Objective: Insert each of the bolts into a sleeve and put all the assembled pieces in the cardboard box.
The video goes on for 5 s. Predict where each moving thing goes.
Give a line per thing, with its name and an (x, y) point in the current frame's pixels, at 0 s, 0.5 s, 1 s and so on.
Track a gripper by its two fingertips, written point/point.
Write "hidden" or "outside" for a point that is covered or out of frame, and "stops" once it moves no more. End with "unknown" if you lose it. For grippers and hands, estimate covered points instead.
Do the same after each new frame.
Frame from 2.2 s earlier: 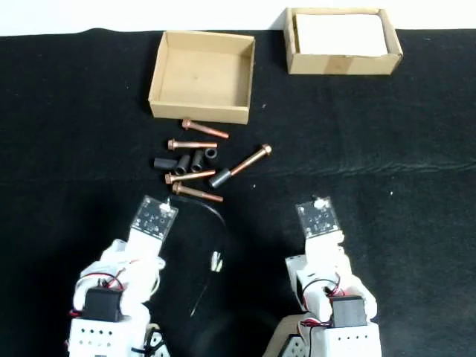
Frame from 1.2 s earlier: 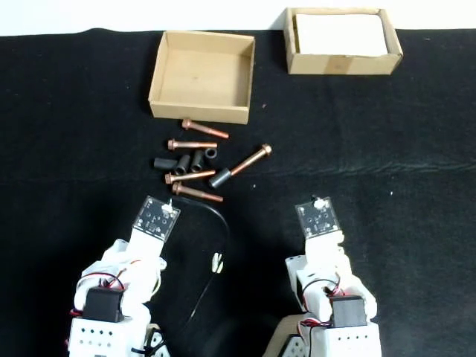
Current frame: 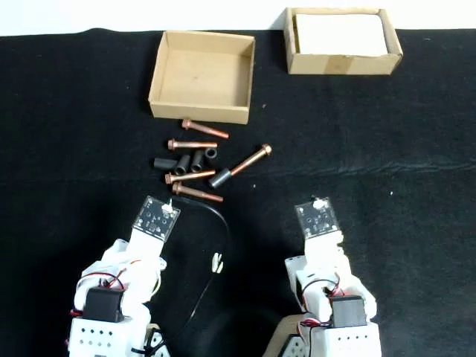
left gripper: (138, 246)/(146, 249) (138, 246)/(146, 249) (138, 246)/(146, 249) (138, 246)/(146, 249) (138, 246)/(146, 249) (138, 246)/(146, 249) (138, 246)/(146, 249) (138, 246)/(146, 249) (139, 247)/(146, 250) (140, 247)/(147, 252) (128, 243)/(135, 248)
right gripper: (312, 248)/(321, 246) (311, 239)/(319, 238) (287, 210)/(297, 210) (257, 167)/(269, 161) (223, 166)/(242, 171) (214, 171)/(232, 184) (217, 171)/(229, 182) (226, 165)/(238, 174) (270, 178)/(282, 183) (322, 194)/(335, 195) (335, 215)/(348, 215)

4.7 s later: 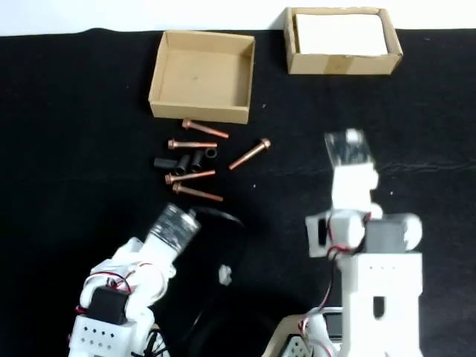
copper bolt: (197, 193) (197, 193) (197, 193) (197, 193) (197, 193) (193, 199) hidden hidden hidden hidden (192, 163)
left gripper: (140, 248)/(147, 252) (121, 230)/(130, 235) (121, 181)/(138, 182) (160, 172)/(178, 165) (163, 183)/(182, 175) (168, 190)/(184, 183) (173, 187)/(184, 185) (175, 181)/(183, 183) (179, 176)/(187, 178) (186, 169)/(195, 173) (183, 163)/(194, 169)
right gripper: (343, 201)/(356, 200) (331, 221)/(345, 221) (327, 224)/(339, 227) (326, 227)/(338, 232) (326, 228)/(338, 233) (326, 228)/(338, 234) (326, 228)/(338, 234) (326, 228)/(338, 234) (324, 225)/(337, 229) (321, 219)/(334, 223) (293, 203)/(306, 204)

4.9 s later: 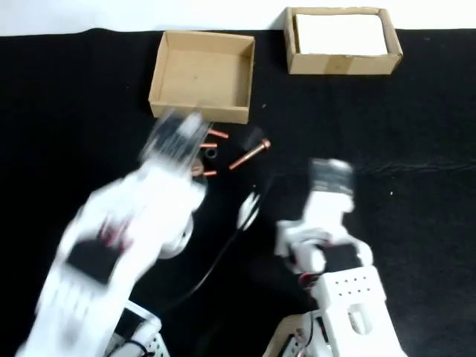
black sleeve: hidden (236, 176) (235, 168) hidden hidden hidden (233, 109) (229, 100) (223, 84) hidden hidden
copper bolt: (196, 169) (177, 141) (213, 127) (228, 110) (237, 133) (236, 165) (234, 120) (229, 94) (222, 80) hidden hidden
left gripper: (187, 168)/(197, 173) (168, 144)/(184, 150) (206, 130)/(222, 135) (220, 116)/(237, 120) (229, 138)/(245, 142) (216, 163)/(247, 186) (106, 186)/(135, 195) (80, 201)/(104, 205) (110, 212)/(126, 215) (121, 216)/(133, 218) (119, 216)/(131, 218)
right gripper: (309, 209)/(322, 211) (229, 178)/(243, 173) (229, 173)/(242, 164) (231, 172)/(244, 164) (231, 172)/(245, 164) (231, 173)/(244, 166) (227, 129)/(241, 124) (222, 101)/(236, 98) (216, 84)/(230, 81) (216, 78)/(232, 75) (216, 89)/(237, 83)

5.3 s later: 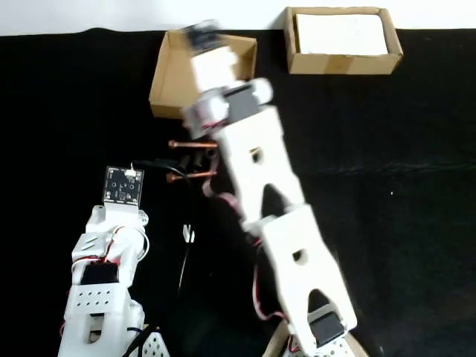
right gripper: (210, 115)/(230, 109) (207, 150)/(226, 142) (211, 152)/(230, 145) (211, 149)/(230, 142) (211, 146)/(230, 138) (210, 150)/(229, 146) (206, 153)/(224, 157) (218, 153)/(231, 158) (224, 151)/(237, 156) (230, 149)/(242, 154) (235, 143)/(247, 148)

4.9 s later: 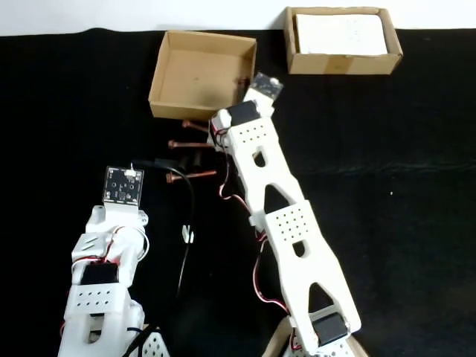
copper bolt: (254, 157) (254, 157) (254, 157) (254, 157) (254, 157) (254, 157) hidden hidden hidden hidden (176, 133)
left gripper: (119, 216)/(131, 218) (119, 216)/(131, 218) (119, 216)/(131, 218) (121, 213)/(133, 215) (147, 190)/(161, 195) (228, 151)/(246, 161) (245, 146)/(258, 154) (251, 141)/(262, 148) (250, 135)/(260, 141) (240, 95)/(250, 100) (190, 120)/(205, 126)
right gripper: (235, 147)/(247, 152) (237, 128)/(249, 131) (244, 103)/(257, 104) (270, 118)/(284, 116) (323, 182)/(337, 181) (316, 223)/(330, 223) (317, 224)/(330, 223) (317, 224)/(330, 224) (317, 224)/(331, 224) (321, 225)/(335, 225) (295, 213)/(309, 212)

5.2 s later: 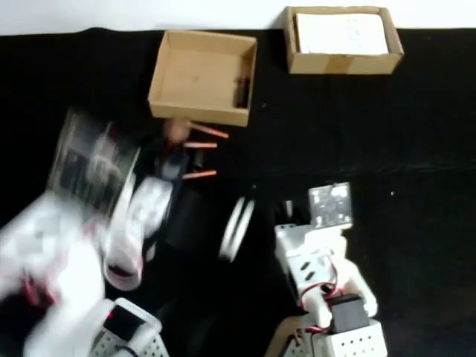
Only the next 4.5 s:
copper bolt: (176, 133) (215, 121) (253, 110) (292, 98) (280, 122) (269, 121) (271, 99) (280, 103) (289, 108) (287, 101)
black sleeve: (289, 207) (287, 191) (285, 176) (283, 161) (283, 161) (283, 161) hidden hidden hidden hidden
left gripper: (167, 139)/(184, 146) (205, 126)/(222, 133) (244, 114)/(260, 121) (283, 101)/(297, 109) (272, 125)/(287, 132) (260, 124)/(275, 130) (263, 104)/(278, 109) (272, 108)/(287, 113) (280, 112)/(295, 118) (279, 106)/(294, 111)
right gripper: (281, 208)/(296, 205) (279, 193)/(294, 189) (278, 178)/(293, 173) (276, 163)/(291, 157) stops

